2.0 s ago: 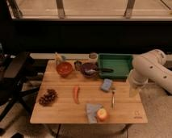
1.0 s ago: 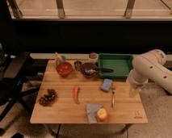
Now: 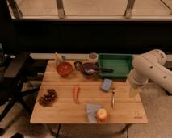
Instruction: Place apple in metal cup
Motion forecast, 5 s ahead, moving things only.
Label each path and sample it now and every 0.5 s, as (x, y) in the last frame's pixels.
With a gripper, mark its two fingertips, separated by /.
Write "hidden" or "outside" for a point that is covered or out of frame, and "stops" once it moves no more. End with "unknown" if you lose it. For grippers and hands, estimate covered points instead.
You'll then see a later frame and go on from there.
robot's right gripper: (132, 98)/(128, 82) (131, 99)/(127, 83) (127, 105)/(122, 88) (127, 106)/(121, 90) (119, 110)/(113, 94) (115, 115)/(108, 101) (113, 119)/(105, 105) (111, 122)/(103, 108) (109, 121)/(101, 106) (105, 121)/(98, 106) (104, 118)/(99, 108)

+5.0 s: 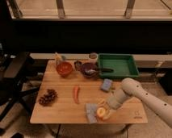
red and yellow apple: (102, 113) (106, 107) (105, 89) (101, 83) (97, 77) (93, 69) (88, 61) (85, 58) (80, 56) (79, 57) (78, 58)
robot's right gripper: (104, 118)/(99, 108) (105, 107)/(105, 106) (105, 89)/(105, 88) (105, 88)/(105, 87) (100, 82)/(100, 81) (90, 65)/(89, 64) (88, 61)/(88, 60) (84, 58)/(84, 57) (79, 56)/(79, 55) (77, 58)/(76, 56) (79, 62)/(74, 53)

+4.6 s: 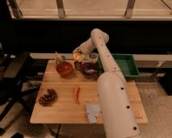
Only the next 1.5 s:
red and yellow apple: (78, 57) (78, 58) (78, 60) (78, 61)
robot's right gripper: (78, 59)/(76, 55) (80, 63)/(73, 52) (80, 63)/(73, 52) (82, 62)/(75, 50)

